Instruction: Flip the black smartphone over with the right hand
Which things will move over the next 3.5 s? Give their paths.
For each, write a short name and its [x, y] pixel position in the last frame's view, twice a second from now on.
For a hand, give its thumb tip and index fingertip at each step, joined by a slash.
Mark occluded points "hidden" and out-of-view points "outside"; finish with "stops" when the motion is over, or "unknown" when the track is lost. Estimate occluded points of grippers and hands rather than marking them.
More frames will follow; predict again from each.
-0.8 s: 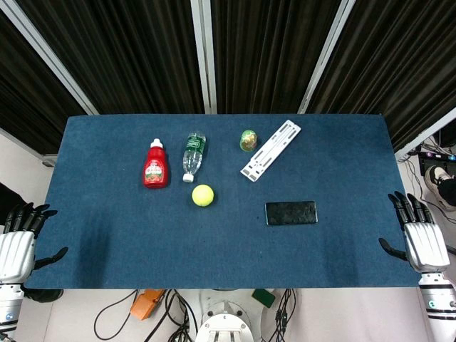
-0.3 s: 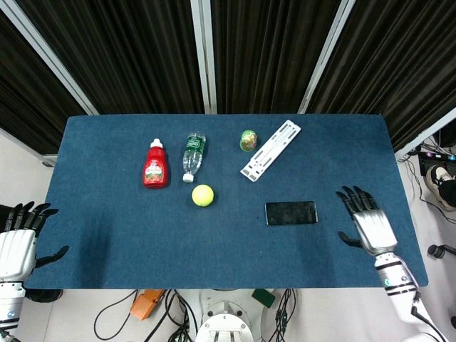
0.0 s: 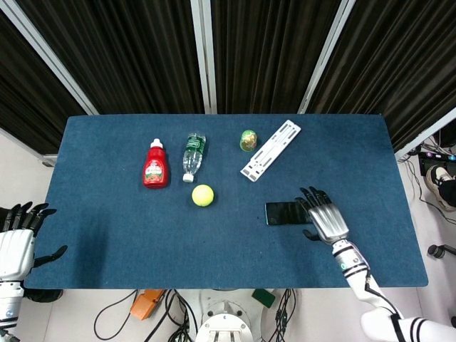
black smartphone with teal back: [291, 213] [291, 213] [291, 212] [290, 208] [296, 206] [299, 202] [296, 192] [293, 189]
right robot hand: [304, 231]/[296, 198] [298, 229]/[292, 200] [296, 225]/[289, 199] [296, 219]/[287, 198] [304, 216]/[294, 199] [307, 210]/[295, 192] [302, 202]/[289, 178] [313, 198]/[300, 165]

